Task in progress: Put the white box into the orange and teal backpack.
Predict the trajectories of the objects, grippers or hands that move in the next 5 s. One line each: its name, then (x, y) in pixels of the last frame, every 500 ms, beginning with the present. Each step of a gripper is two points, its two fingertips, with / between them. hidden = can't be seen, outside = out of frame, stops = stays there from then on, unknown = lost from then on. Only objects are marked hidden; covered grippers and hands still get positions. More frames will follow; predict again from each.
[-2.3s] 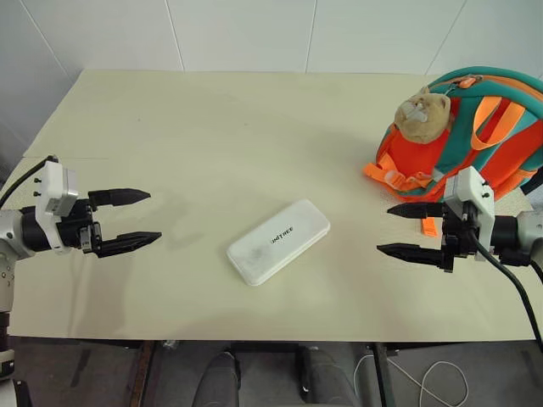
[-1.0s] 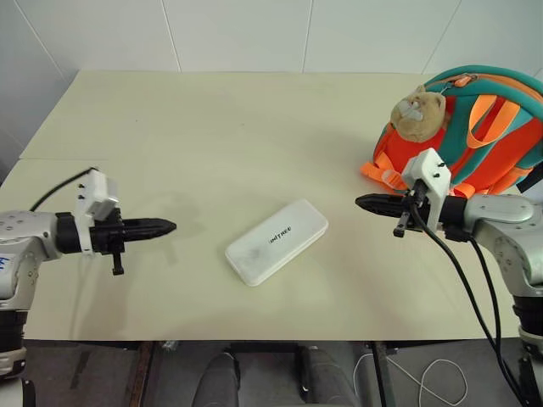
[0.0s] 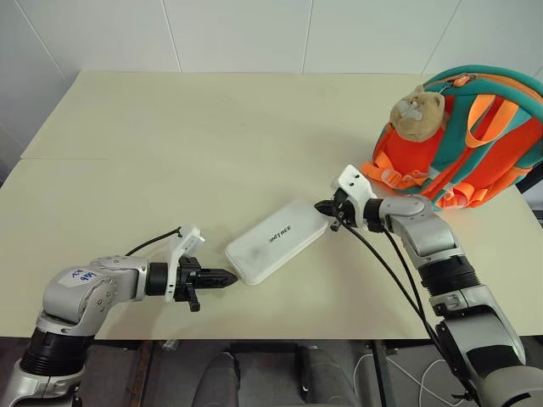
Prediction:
white box: (278, 242) (280, 246) (276, 254) (275, 257) (276, 258) (276, 258) (276, 258) (278, 258) (283, 258) stops
left gripper: (237, 276)/(238, 279) (231, 263)/(231, 266) (220, 255)/(220, 258) (219, 257)/(219, 260) (207, 237)/(212, 246) (199, 231)/(207, 235) (207, 240)/(214, 234) (218, 253)/(229, 245) (232, 255)/(244, 247) (243, 256)/(256, 248) (247, 256)/(256, 251)
right gripper: (315, 204)/(315, 207) (325, 222)/(325, 225) (330, 245)/(330, 247) (331, 251)/(331, 253) (354, 240)/(350, 254) (365, 230)/(356, 257) (364, 228)/(352, 260) (361, 229)/(349, 261) (356, 229)/(344, 261) stops

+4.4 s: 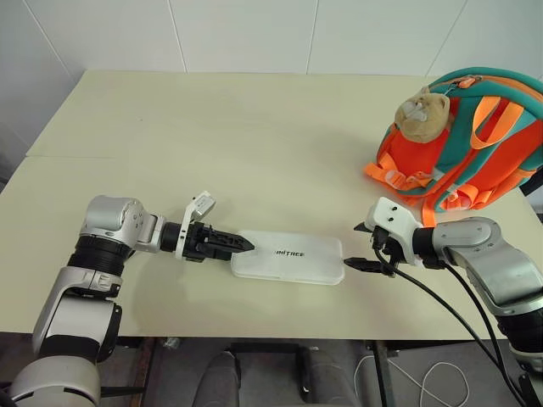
white box: (288, 258) (287, 257) (287, 257) (286, 232) (285, 198) (284, 173) (273, 161) (235, 144) (216, 126) (208, 117) (179, 91)
orange and teal backpack: (466, 138) (466, 138) (466, 138) (466, 138) (466, 138) (465, 137) (463, 135) (449, 138) (409, 155) (347, 179) (349, 178)
tan plush zipper charm: (420, 117) (420, 117) (420, 117) (420, 117) (420, 117) (419, 114) (414, 107) (394, 104) (342, 120) (277, 179) (289, 178)
left gripper: (243, 256)/(255, 248) (246, 256)/(256, 250) (249, 255)/(257, 253) (241, 235)/(249, 231) (234, 209)/(242, 203) (230, 193)/(238, 185) (221, 185)/(228, 175) (195, 168)/(200, 156) (181, 151)/(185, 139) (173, 141)/(177, 130) (134, 135)/(138, 120)
right gripper: (353, 229)/(343, 260) (354, 231)/(344, 262) (355, 232)/(344, 265) (407, 212)/(383, 237) (463, 187)/(427, 202) (464, 160)/(435, 164) (427, 145)/(417, 146) (397, 138)/(394, 141) (345, 147)/(342, 152) (311, 209)/(311, 220) (328, 214)/(327, 223)

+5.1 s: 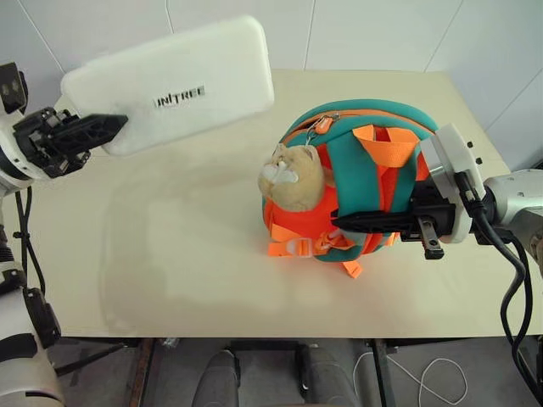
white box: (172, 86) (205, 136) (238, 148) hidden hidden hidden hidden hidden hidden hidden hidden
tan plush zipper charm: (292, 177) (294, 175) (296, 181) (293, 179) (290, 177) (289, 175) (293, 174) (298, 172) (289, 169) (265, 181) (240, 192)
left gripper: (125, 134)/(129, 119) (153, 133)/(165, 148) (193, 131)/(200, 156) (218, 136)/(224, 165) (242, 140)/(247, 174) (247, 143)/(251, 184) (269, 150)/(274, 195) (293, 162)/(298, 190) (279, 164)/(284, 180) (255, 174)/(259, 189) (230, 184)/(235, 197)
right gripper: (332, 214)/(331, 222) (333, 210)/(333, 219) (332, 212)/(330, 220) (328, 211)/(327, 219) (325, 210)/(324, 218) (323, 209)/(322, 217) (323, 207)/(322, 215) (321, 206)/(321, 214) (322, 203)/(321, 210) (323, 205)/(322, 212) (324, 207)/(322, 214)

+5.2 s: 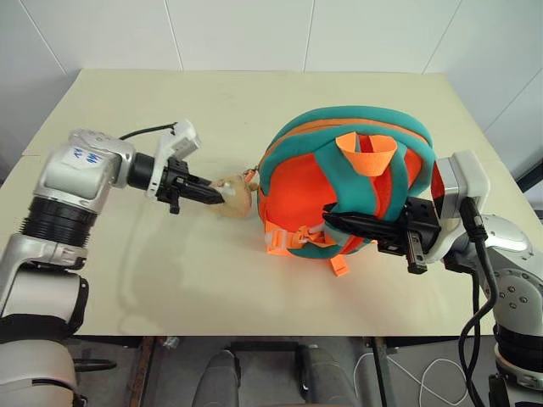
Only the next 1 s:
left gripper: (221, 188)/(225, 201) (206, 179)/(215, 202) (181, 156)/(196, 192)
right gripper: (324, 208)/(322, 215) (359, 209)/(355, 233) (403, 211)/(396, 254)

